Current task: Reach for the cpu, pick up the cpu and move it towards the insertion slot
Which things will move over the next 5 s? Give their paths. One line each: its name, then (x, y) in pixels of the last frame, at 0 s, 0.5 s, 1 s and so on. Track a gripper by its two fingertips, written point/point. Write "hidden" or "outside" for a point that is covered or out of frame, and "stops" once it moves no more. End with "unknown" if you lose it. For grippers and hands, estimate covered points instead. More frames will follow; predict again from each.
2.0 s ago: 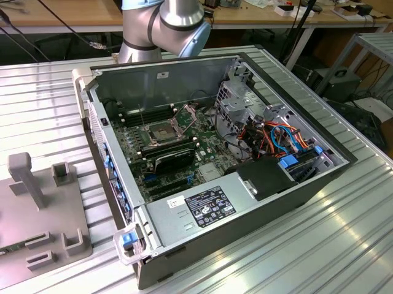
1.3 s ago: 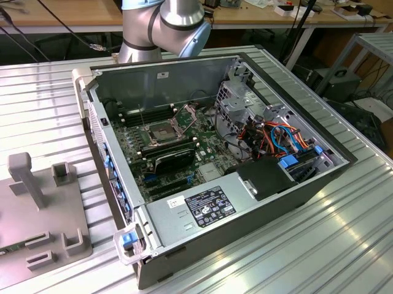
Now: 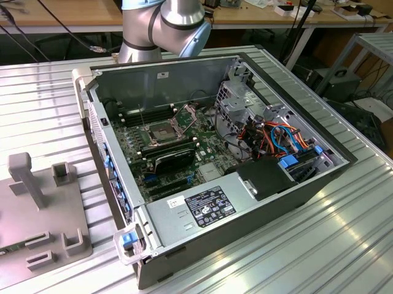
square silver CPU: hidden hidden hidden hidden hidden hidden (0, 146) (0, 145) (3, 143) (8, 142) (15, 141)
gripper: outside outside outside outside outside outside (7, 144)/outside (15, 142)/outside (23, 141)/outside (29, 140)/outside (34, 138)/outside

